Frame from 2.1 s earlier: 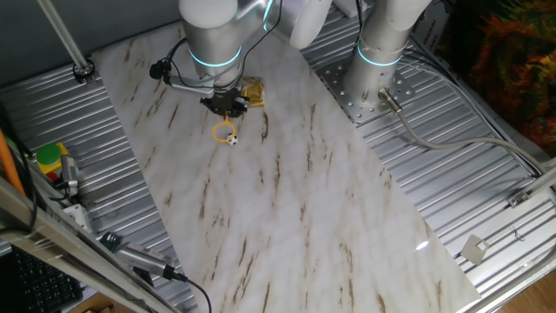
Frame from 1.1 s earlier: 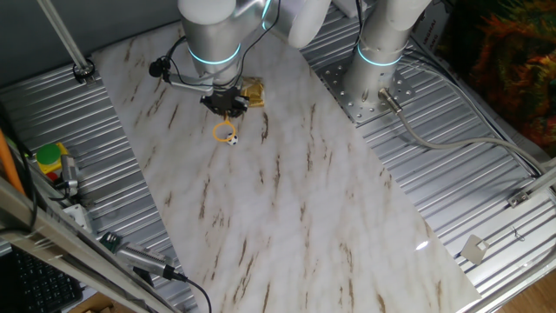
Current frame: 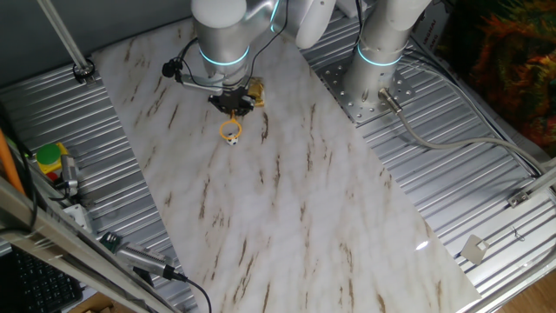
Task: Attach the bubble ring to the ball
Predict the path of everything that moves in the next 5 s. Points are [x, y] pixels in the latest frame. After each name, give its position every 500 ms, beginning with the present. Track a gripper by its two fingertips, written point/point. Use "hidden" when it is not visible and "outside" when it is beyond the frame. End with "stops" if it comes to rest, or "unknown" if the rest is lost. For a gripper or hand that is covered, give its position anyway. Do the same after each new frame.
orange bubble ring wand: [231, 125] [232, 128] [233, 129] [233, 130] [233, 132] [232, 134] stops

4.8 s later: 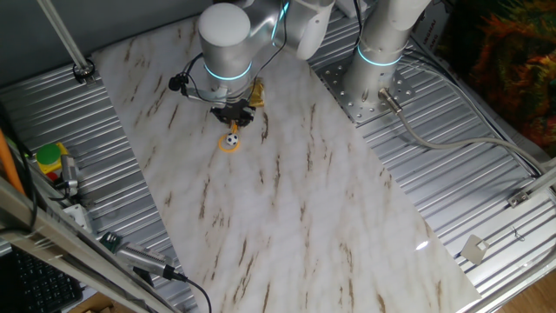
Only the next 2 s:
gripper: [238, 129]/[231, 128] [235, 121]/[228, 119] [212, 125]/[205, 122] [190, 136]/[186, 131] [180, 140]/[177, 134]

